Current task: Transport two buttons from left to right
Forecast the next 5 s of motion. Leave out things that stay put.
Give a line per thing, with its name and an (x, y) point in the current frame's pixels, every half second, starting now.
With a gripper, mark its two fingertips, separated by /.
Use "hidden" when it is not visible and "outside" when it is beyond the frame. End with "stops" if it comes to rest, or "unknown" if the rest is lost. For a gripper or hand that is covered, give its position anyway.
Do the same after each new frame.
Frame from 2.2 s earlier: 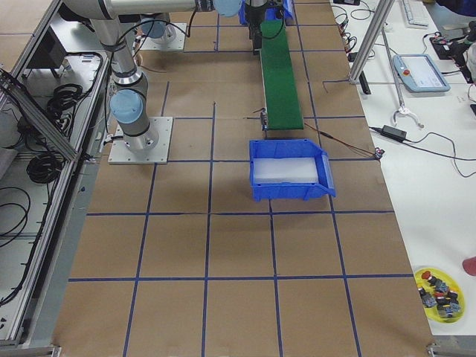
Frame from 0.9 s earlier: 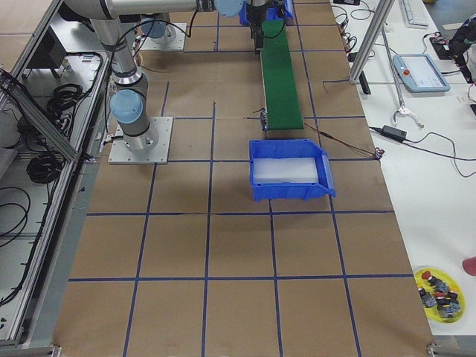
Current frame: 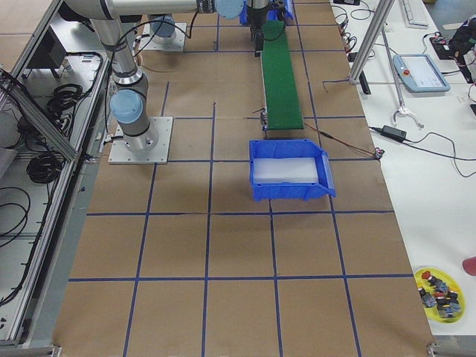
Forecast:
robot's left gripper: outside outside outside outside outside outside/(257, 0) outside/(256, 7) (253, 5)/(254, 12) (253, 6)/(253, 12) (252, 8)/(252, 13) (252, 3)/(253, 6)

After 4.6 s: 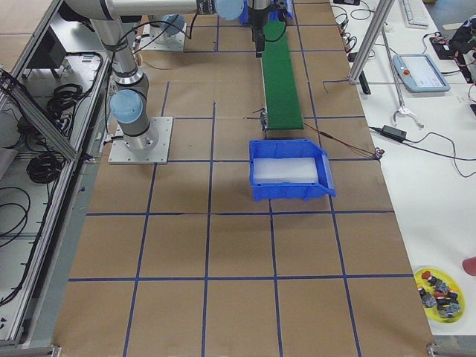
robot's left gripper: (252, 9)/(252, 13) (253, 1)/(253, 4) outside outside outside (271, 15)/(272, 19) (274, 31)/(275, 35) (272, 32)/(272, 36) (274, 17)/(276, 26) outside/(275, 4) outside

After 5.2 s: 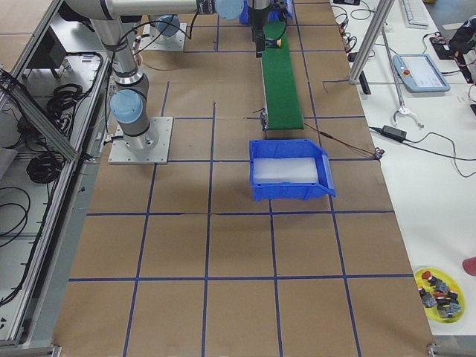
yellow-capped push button: (274, 43) (274, 46) (275, 48) (275, 51) (275, 53) (275, 56) (276, 58) (276, 61) (276, 64) (277, 66) (278, 69)
robot's left gripper: outside outside outside/(261, 1) (265, 2)/(266, 10) (268, 4)/(269, 12) (269, 6)/(269, 10) (269, 4)/(269, 7) outside outside outside (270, 3)/(271, 6)

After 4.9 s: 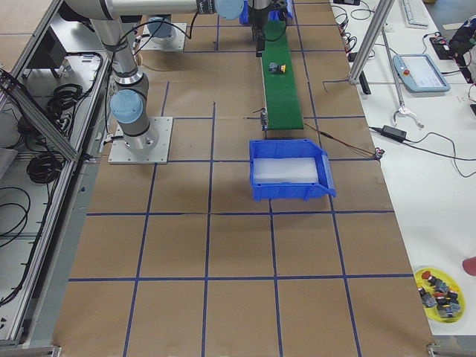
yellow-capped push button: (277, 68) (278, 71) (278, 74) (279, 77) (279, 81) (279, 84) (280, 87) (281, 90) (281, 94) (282, 97) (282, 99)
red-capped push button: hidden hidden (275, 21) (275, 24) (275, 26) (275, 29) (276, 32) (276, 33) hidden hidden hidden
robot's left gripper: outside/(271, 3) (273, 11)/(274, 15) (274, 21)/(276, 25) (274, 20)/(276, 24) (275, 12)/(278, 20) outside/(275, 4) outside outside stops
robot's right gripper: (256, 42)/(259, 56) (256, 42)/(259, 57) (256, 42)/(259, 57) (256, 42)/(259, 57) (256, 42)/(259, 57) (255, 42)/(259, 57) (256, 42)/(259, 57) (266, 45)/(270, 60) (278, 64)/(282, 78) (280, 83)/(283, 97) (278, 91)/(280, 105)

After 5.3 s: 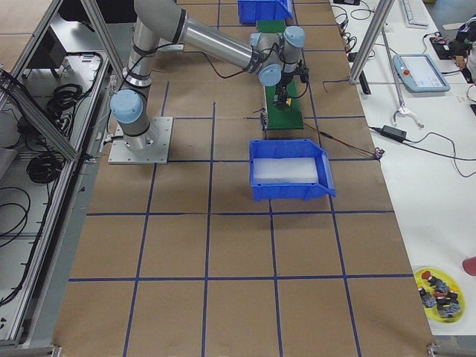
yellow-capped push button: (283, 101) (292, 96) (298, 108) (300, 134) (286, 152) (275, 165) (273, 168) (271, 171) stops
robot's right gripper: (277, 95)/(279, 105) (286, 95)/(287, 101) (299, 105)/(301, 112) (293, 133)/(294, 142) (280, 151)/(282, 160) (269, 164)/(271, 173) (265, 169)/(266, 178) (267, 163)/(269, 181) (273, 148)/(275, 168) (276, 110)/(277, 129) (281, 73)/(283, 90)

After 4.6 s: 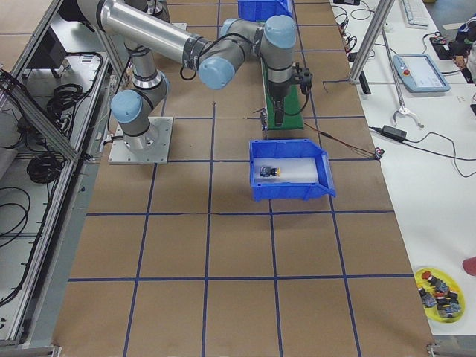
red-capped push button: hidden (282, 71) (282, 72) (283, 75) (283, 78) (284, 80) (284, 83) (285, 86) (285, 89) (285, 91) (286, 94)
robot's right gripper: (277, 105)/(278, 125) (281, 69)/(282, 86) (274, 54)/(275, 70) (274, 57)/(274, 72) (274, 60)/(275, 75) (275, 61)/(275, 76) (276, 68)/(276, 82) (280, 71)/(281, 85) (283, 76)/(284, 90) (281, 82)/(282, 96) (280, 88)/(280, 101)

